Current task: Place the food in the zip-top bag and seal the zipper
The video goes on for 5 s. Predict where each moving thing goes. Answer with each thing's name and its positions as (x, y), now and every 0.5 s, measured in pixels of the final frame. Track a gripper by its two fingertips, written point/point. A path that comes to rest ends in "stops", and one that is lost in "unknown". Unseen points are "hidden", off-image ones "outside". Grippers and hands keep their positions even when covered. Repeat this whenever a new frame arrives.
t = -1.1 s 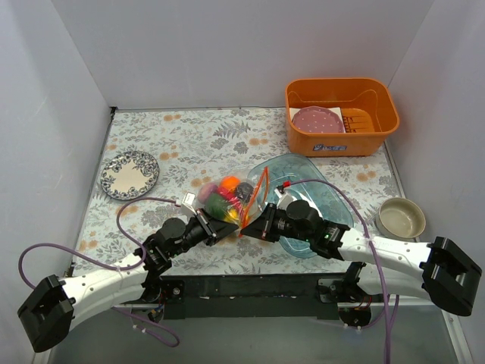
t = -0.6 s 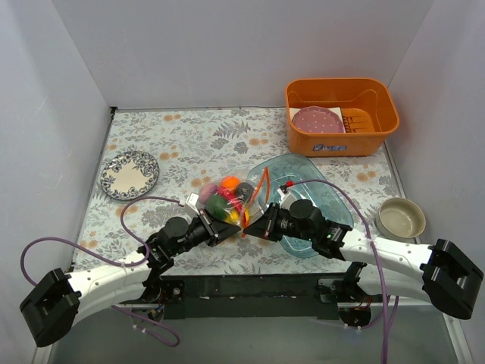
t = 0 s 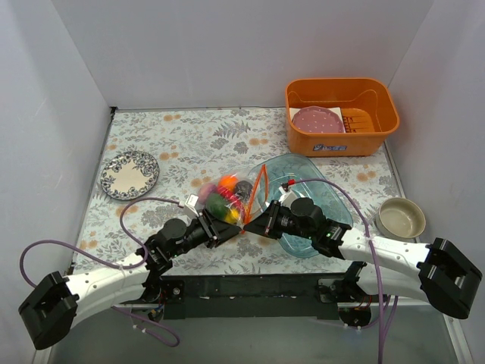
robot's left gripper: (238, 231)/(240, 228) (241, 229)/(242, 228) (241, 228)/(242, 228) (240, 229)/(240, 229) (239, 229)/(240, 228) (234, 233)/(235, 232) (230, 233)/(230, 233) (226, 235)/(226, 234) (222, 235)/(223, 234) stops
robot's right gripper: (245, 226)/(245, 226) (245, 226)/(245, 226) (245, 227)/(245, 227) (244, 224)/(244, 224) (244, 220)/(244, 220) (248, 212)/(248, 212) (251, 207)/(251, 207) (253, 200)/(253, 200) (257, 194)/(257, 194) (262, 187)/(262, 187) (271, 180)/(271, 181)

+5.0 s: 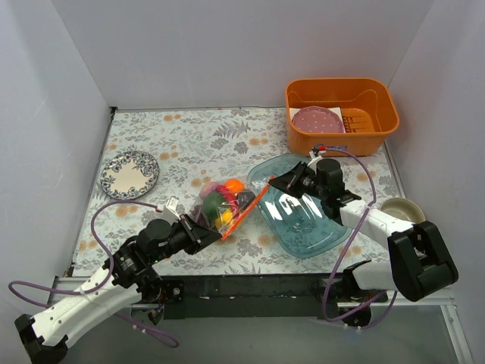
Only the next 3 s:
clear zip-top bag with toy food: (227, 204) (227, 204) (233, 202) (237, 199) (236, 198) (228, 196) (217, 193)
translucent blue tray: (301, 206) (301, 206) (302, 205) (305, 205) (303, 205) (293, 206) (274, 208)
robot's left gripper: (221, 235)/(221, 235) (220, 235)/(221, 235) (222, 235)/(223, 234) (221, 232)/(223, 231) (207, 206)/(228, 195) (179, 167)/(201, 153) (175, 164)/(196, 151)
robot's right gripper: (271, 181)/(271, 181) (272, 175)/(273, 176) (278, 168)/(279, 168) (284, 161)/(295, 165) (282, 196)/(293, 199) (255, 206)/(267, 207) (246, 198)/(261, 199)

